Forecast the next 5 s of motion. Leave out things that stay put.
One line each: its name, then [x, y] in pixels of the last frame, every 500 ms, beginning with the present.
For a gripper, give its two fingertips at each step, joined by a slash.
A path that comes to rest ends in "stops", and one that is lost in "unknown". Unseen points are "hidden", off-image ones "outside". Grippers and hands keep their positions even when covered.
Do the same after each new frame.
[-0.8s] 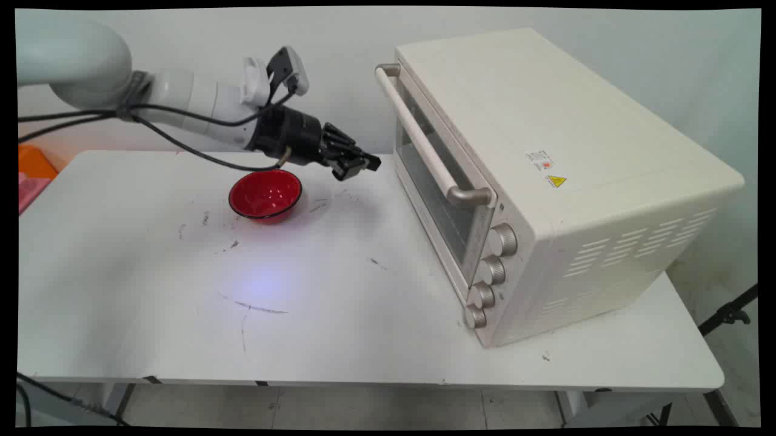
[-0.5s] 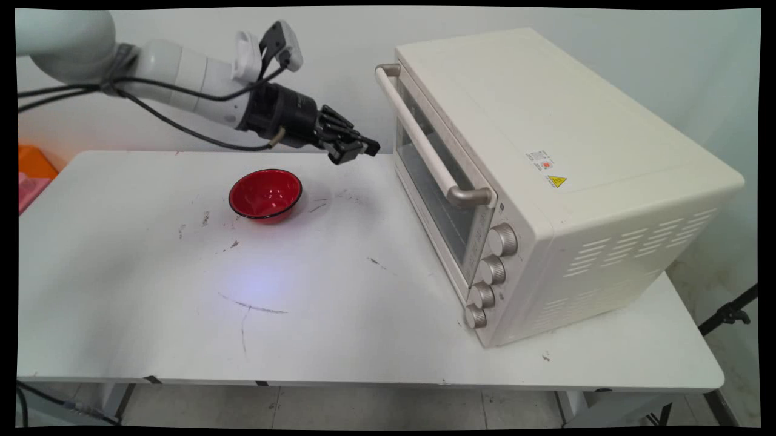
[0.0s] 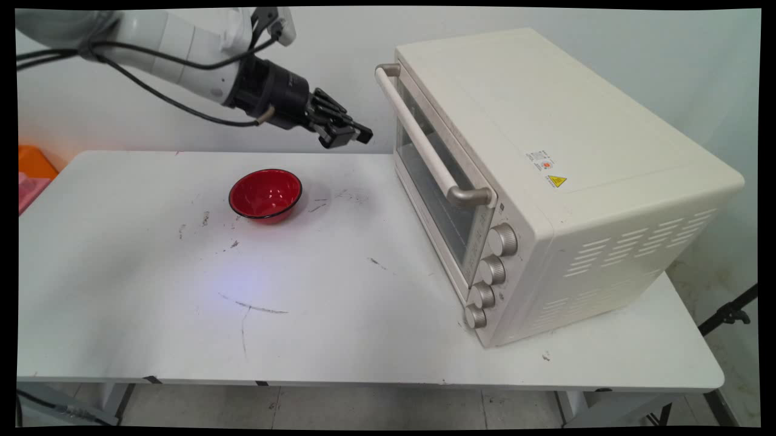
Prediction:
glass oven door with handle: [436, 172] [436, 172] [436, 172] [436, 172] [436, 172] [436, 172] [433, 173] [427, 175] [420, 178] [410, 182] [400, 187]
black robot gripper: [370, 138]/[369, 132] [368, 120]/[366, 115] [380, 107]/[379, 102] [396, 99]/[395, 94] [415, 105]/[412, 100] [425, 116]/[421, 111] [424, 124]/[421, 119] [414, 128]/[411, 123] [402, 133]/[399, 128] [385, 142]/[382, 137] [367, 153]/[365, 148]

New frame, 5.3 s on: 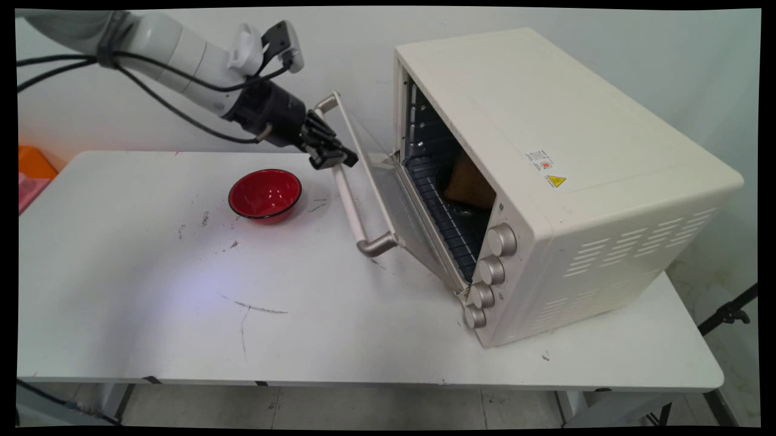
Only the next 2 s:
glass oven door with handle: [393, 193] [381, 200] [374, 210] [369, 219] [366, 224]
black robot gripper: [354, 162]/[353, 157] [336, 177]/[335, 171] [322, 190]/[320, 184] [311, 200]/[309, 194] [306, 206]/[304, 200]

